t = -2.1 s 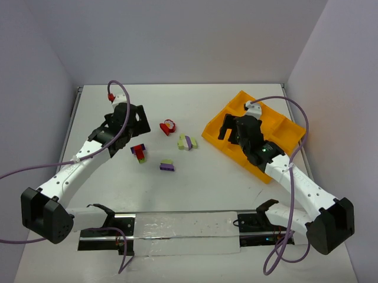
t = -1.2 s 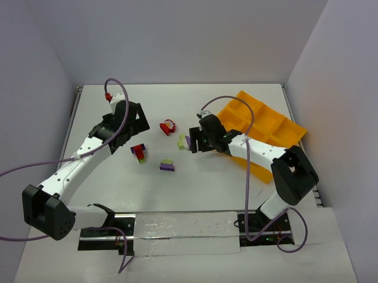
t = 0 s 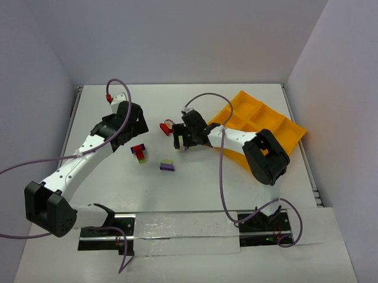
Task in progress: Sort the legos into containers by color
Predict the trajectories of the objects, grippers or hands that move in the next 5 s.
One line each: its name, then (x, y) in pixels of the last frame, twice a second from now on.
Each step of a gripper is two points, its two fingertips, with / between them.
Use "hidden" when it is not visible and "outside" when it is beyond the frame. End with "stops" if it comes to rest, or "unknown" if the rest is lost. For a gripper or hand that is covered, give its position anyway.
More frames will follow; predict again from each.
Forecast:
purple curved brick: (188, 143) hidden hidden hidden hidden hidden (175, 143) stops
lime green brick: (182, 137) hidden hidden hidden hidden hidden hidden (179, 131) stops
lime and white brick stack: (182, 145) hidden hidden (181, 147) hidden hidden (171, 139) stops
robot's left gripper: (121, 133)/(141, 126) (121, 133)/(141, 126) (122, 132)/(142, 126) (122, 133)/(142, 126) (122, 133)/(142, 127) (123, 134)/(143, 127) (137, 134)/(154, 126) (159, 135)/(170, 128) (165, 137)/(174, 131) (171, 140)/(177, 134) (174, 139)/(176, 136)
robot's right gripper: (175, 145)/(191, 143) (169, 155)/(185, 150) (174, 155)/(190, 148) (176, 153)/(188, 144) (175, 155)/(184, 146) (176, 154)/(183, 147) (177, 150)/(184, 143) stops

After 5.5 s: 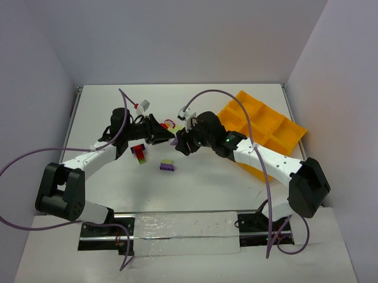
purple curved brick: (175, 140) (169, 133) (167, 129) stops
lime green brick: (178, 129) (170, 123) (167, 119) stops
lime and white brick stack: (171, 134) (163, 129) (160, 126) (160, 123) (160, 122) (159, 125) stops
robot's left gripper: (172, 137)/(174, 135) (164, 131)/(166, 129) (161, 131)/(163, 128) (161, 127)/(163, 124) (161, 125)/(163, 122) (160, 128)/(162, 125) (160, 129)/(162, 127) (162, 130)/(163, 128) stops
robot's right gripper: (177, 147)/(184, 140) (185, 147)/(193, 141) (215, 125)/(225, 125) (224, 113)/(234, 115) (220, 117)/(235, 120) (215, 114)/(231, 116) (196, 116)/(207, 115) (182, 125)/(187, 121) (175, 131)/(177, 129) (170, 130)/(172, 131) (168, 128)/(167, 128)

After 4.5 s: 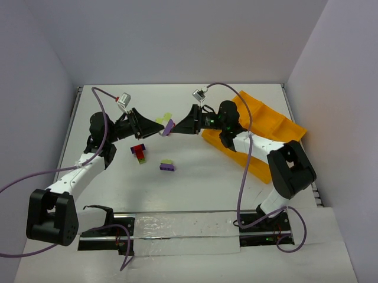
purple curved brick: (168, 128) (168, 128) (168, 128) (168, 129) (171, 134) (177, 136) (193, 133) (204, 131) stops
lime green brick: (168, 117) (168, 117) (168, 117) (169, 118) (172, 123) (177, 126) (193, 123) (206, 121) (207, 122) stops
lime and white brick stack: (160, 125) (160, 125) (160, 125) (161, 126) (158, 120) (152, 117) (147, 128) (153, 139) (157, 142) (159, 144) (160, 144)
robot's left gripper: (163, 127)/(163, 126) (163, 128)/(163, 126) (163, 128)/(163, 127) (163, 128)/(164, 127) (160, 122)/(162, 121) (154, 116)/(156, 115) (148, 132)/(153, 129) (151, 140)/(156, 137) (152, 140)/(158, 138) (153, 143)/(159, 141) (147, 145)/(164, 142)
robot's right gripper: (171, 130)/(172, 130) (168, 128)/(168, 128) (167, 127)/(167, 128) (169, 129)/(168, 129) (172, 132)/(172, 132) (175, 137)/(176, 136) (193, 133)/(198, 132) (204, 131)/(210, 130) stops

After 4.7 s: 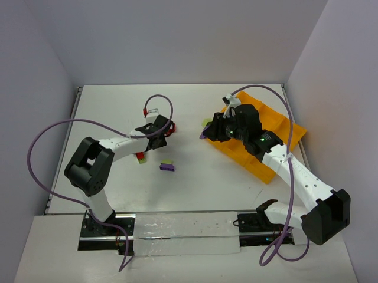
purple curved brick: (205, 132) (208, 133) (203, 144) (198, 151) (196, 153) (196, 153) (204, 147) (234, 136) (255, 134) (253, 135) (249, 137)
lime green brick: (207, 123) (210, 124) (204, 133) (199, 140) (195, 141) (195, 141) (198, 133) (210, 115) (224, 120) (229, 129) (227, 127)
robot's left gripper: (153, 143)/(160, 142) (146, 143)/(163, 140) (161, 117)/(174, 118) (181, 129)/(185, 136) (191, 135)/(192, 142) (195, 139)/(195, 143) (195, 138)/(196, 141) (207, 111)/(209, 111) (221, 115)/(224, 113) (220, 119)/(229, 115) (220, 114)/(230, 112)
robot's right gripper: (204, 132)/(210, 131) (209, 133)/(215, 132) (202, 146)/(205, 143) (198, 150)/(200, 146) (196, 154)/(197, 150) (195, 154)/(196, 149) (200, 149)/(202, 145) (232, 132)/(239, 133) (254, 133)/(261, 136) (252, 135)/(259, 138) (249, 136)/(255, 139)

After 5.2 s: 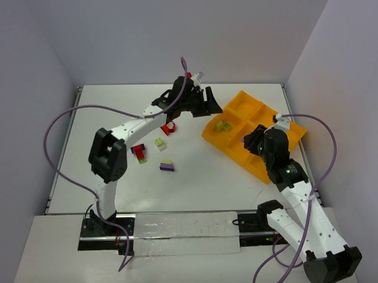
purple curved brick: (247, 138) (245, 140) (245, 140) (242, 141) (242, 147) (242, 151) stops
robot's left gripper: (210, 113)/(221, 111) (163, 126)/(176, 122) (141, 133)/(155, 128) (137, 134)/(151, 128) (131, 136)/(147, 127) (142, 133)/(158, 126) (157, 129)/(171, 124) (134, 141)/(149, 133) (130, 157)/(145, 148) (131, 156)/(145, 149) (133, 154)/(144, 148)
robot's right gripper: (246, 137)/(253, 139) (243, 138)/(250, 140) (244, 137)/(250, 140) (241, 138)/(247, 140) (241, 138)/(254, 143) (240, 127)/(253, 132) (230, 128)/(244, 131) (227, 129)/(241, 132) stops

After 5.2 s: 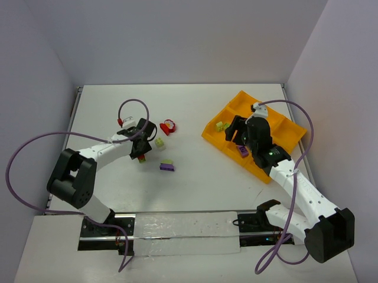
red, purple and lime brick assembly: (139, 153) (145, 141) (157, 131) (170, 127) (170, 130) (170, 132) (169, 134) (172, 139) stops
robot's left gripper: (135, 154)/(144, 150) (139, 150)/(145, 148) (158, 127)/(163, 126) (166, 128)/(169, 127) (165, 130)/(169, 129) (163, 133)/(167, 132) (165, 135)/(168, 135) (169, 140)/(171, 141) stops
robot's right gripper: (226, 130)/(240, 133) (226, 130)/(239, 133) (198, 131)/(209, 127) (185, 129)/(194, 127) (185, 128)/(194, 126) (185, 129)/(194, 127) (180, 131)/(187, 128) (177, 133)/(183, 128) (177, 133)/(184, 129) (190, 142)/(199, 126) (183, 144)/(189, 126)

